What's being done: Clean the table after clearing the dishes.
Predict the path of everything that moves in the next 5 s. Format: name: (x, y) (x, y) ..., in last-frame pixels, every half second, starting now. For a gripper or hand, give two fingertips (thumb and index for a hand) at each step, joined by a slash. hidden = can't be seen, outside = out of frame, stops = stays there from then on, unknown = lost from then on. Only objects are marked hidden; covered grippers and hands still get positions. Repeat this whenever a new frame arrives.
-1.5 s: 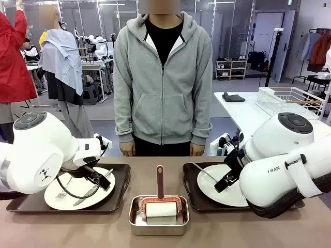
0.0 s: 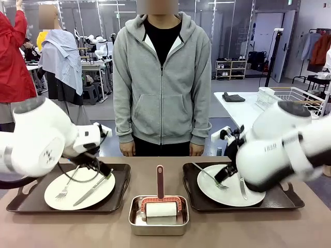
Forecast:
dark brown tray: (239, 187) (239, 187) (239, 187) (239, 187) (239, 187) (239, 187) (239, 187) (236, 184) (226, 170) (222, 144) (236, 120)
white plate: (231, 185) (231, 185) (231, 185) (231, 185) (231, 185) (231, 185) (231, 185) (229, 182) (221, 168) (219, 143) (234, 119)
silver fork: (212, 177) (212, 177) (212, 177) (212, 177) (212, 177) (212, 177) (212, 177) (209, 175) (202, 163) (204, 142) (227, 121)
silver knife: (242, 181) (242, 181) (242, 181) (242, 181) (242, 181) (242, 181) (242, 181) (239, 177) (228, 163) (221, 138) (231, 116)
hand on the left: (134, 154)/(130, 158) (134, 154)/(130, 158) (134, 154)/(130, 158) (134, 154)/(131, 158) (141, 153)/(137, 157) (155, 150)/(152, 155) (175, 161)/(172, 168) (182, 167)/(180, 174) (178, 159)/(176, 166) (186, 141)/(185, 147) (219, 124)/(217, 128)
hand on the right: (190, 154)/(194, 158) (190, 154)/(194, 158) (190, 154)/(194, 158) (190, 154)/(194, 157) (194, 152)/(197, 156) (203, 149)/(203, 154) (246, 160)/(252, 164) (261, 164)/(269, 166) (243, 150)/(250, 150) (224, 126)/(229, 125) (220, 108)/(225, 107)
robot's left gripper: (107, 179)/(91, 168) (96, 133)/(88, 136) (17, 128)/(17, 144) outside outside stops
robot's right gripper: (235, 173)/(218, 183) (233, 147)/(222, 141) (294, 148)/(293, 129) outside outside outside outside outside outside outside (303, 133)/(301, 120)

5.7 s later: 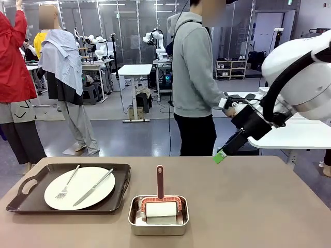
pink lint roller: (161, 200) (161, 200) (161, 200) (161, 200) (161, 200) (161, 200) (161, 200) (161, 200) (161, 199) (164, 190) (190, 177)
hand on the left: (235, 111)/(234, 116) (238, 112)/(236, 116) (242, 108)/(239, 112) (246, 104)/(243, 107) outside outside outside outside outside outside outside
robot's right gripper: (220, 155)/(216, 161) (219, 156)/(215, 163) (208, 152)/(209, 161) (174, 152)/(181, 160) (161, 159)/(165, 168) (159, 166)/(162, 174) (159, 176)/(161, 185) (160, 187)/(161, 189) (161, 187)/(161, 189) (164, 177)/(164, 179) (196, 155)/(194, 155)

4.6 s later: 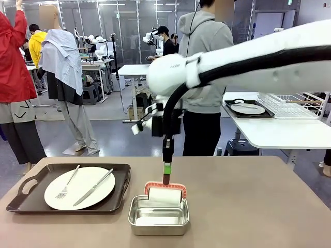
pink lint roller: (165, 186) (197, 174) (210, 173) (210, 174) (207, 179) (206, 185) (221, 188) (243, 188) (271, 188) (293, 188) (303, 183)
white plate: (248, 109) (248, 109) (248, 109) (248, 109) (248, 109) (248, 109) (248, 109) (248, 109) (248, 109) (247, 108) (243, 101)
silver knife: (247, 106) hidden hidden (243, 81) (244, 77) (247, 72) (259, 72) (265, 78) (267, 87) (268, 92) (268, 92)
dark gray cloth: hidden (236, 84) hidden (243, 81) (242, 79) (239, 79) (230, 88) hidden hidden hidden hidden
hand on the left: outside (241, 103)/(243, 105) (242, 99)/(242, 102) (242, 85)/(242, 87) (242, 76)/(244, 77) (245, 73)/(247, 76) (257, 73)/(259, 77) (260, 84)/(261, 87) (257, 100)/(255, 104) (254, 110)/(251, 115) (251, 99)/(249, 104)
robot's right gripper: (168, 172)/(167, 174) (207, 155)/(204, 155) (223, 167)/(220, 165) (224, 166)/(220, 164) (216, 175)/(213, 172) (214, 180)/(211, 177) (226, 183)/(223, 180) (249, 181)/(245, 179) (274, 179)/(269, 177) (302, 177)/(296, 177) (307, 175)/(300, 175)

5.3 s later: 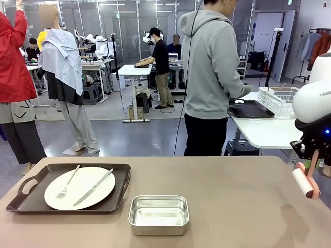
pink lint roller: (308, 178) (308, 180) (308, 180) (308, 180) (261, 142) (187, 157) (158, 178) (156, 182) (155, 187) (156, 194) (159, 199)
white plate: (238, 95) (251, 87) (244, 84) (262, 88) hidden hidden hidden hidden hidden (307, 94) (307, 94)
dark gray cloth: hidden hidden (253, 77) (243, 83) hidden hidden hidden hidden hidden hidden hidden
hand on the left: (248, 89)/(248, 94) (253, 85)/(253, 89) (243, 83)/(244, 87) (254, 87)/(255, 91) outside outside (305, 77)/(306, 82) (307, 77)/(309, 82) outside outside outside
robot's right gripper: (314, 166)/(307, 166) (314, 169)/(307, 169) (314, 168)/(307, 169) (314, 168)/(307, 169) (263, 131)/(258, 133) (184, 142)/(183, 147) (155, 171)/(156, 177) (157, 169)/(158, 176) (156, 173)/(156, 179) (158, 183)/(158, 187) (162, 189)/(162, 192)

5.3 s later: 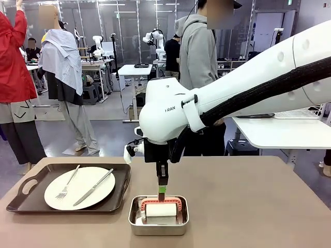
hand on the left: (223, 121)/(219, 125) (219, 121)/(214, 125) outside (124, 139)/(122, 144) (127, 141)/(125, 144) (132, 148)/(130, 152) (123, 153)/(121, 157) (107, 155)/(104, 159) (107, 155)/(104, 159) (89, 148)/(90, 153) (44, 166)/(37, 173)
hand on the right: outside outside outside (192, 135)/(192, 138) (191, 140)/(191, 144) (189, 151)/(191, 155) (184, 156)/(188, 160) (172, 156)/(175, 161) (170, 156)/(174, 160) (145, 158)/(146, 165) (130, 168)/(132, 180)
robot's right gripper: (162, 189)/(162, 192) (160, 181)/(161, 194) (160, 175)/(161, 191) (159, 173)/(160, 190) (160, 174)/(161, 190) (159, 173)/(160, 190) (178, 148)/(169, 149) (234, 139)/(230, 121) (302, 139)/(304, 118) outside outside

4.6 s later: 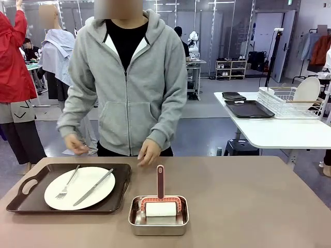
dark brown tray: (72, 189) (72, 189) (118, 166) (164, 140) (209, 114) (239, 101) (246, 106) (249, 108) stops
white plate: (80, 188) (80, 188) (123, 164) (167, 138) (210, 111) (234, 98) (242, 103) (246, 106) stops
silver fork: (68, 183) (68, 183) (110, 162) hidden hidden hidden hidden (245, 107) stops
silver knife: (93, 188) (93, 188) (133, 162) (173, 136) (212, 110) hidden hidden (248, 105) stops
hand on the left: (84, 146)/(87, 151) (34, 171)/(24, 179) (81, 161)/(76, 171) (141, 142)/(138, 152) (210, 118)/(208, 125) (250, 105)/(247, 111) (255, 107)/(253, 113) (256, 106)/(255, 111) (255, 104)/(254, 109) (254, 105)/(251, 109) (253, 105)/(249, 109)
hand on the right: (139, 158)/(139, 166) (128, 171)/(131, 183) (156, 148)/(160, 154) (182, 125)/(186, 128) (205, 102)/(209, 103) outside outside outside outside outside (225, 97)/(228, 98)
robot's left gripper: outside outside outside outside outside outside outside (111, 125)/(105, 126) (133, 179)/(132, 167) (133, 179)/(132, 167) (133, 164)/(135, 150)

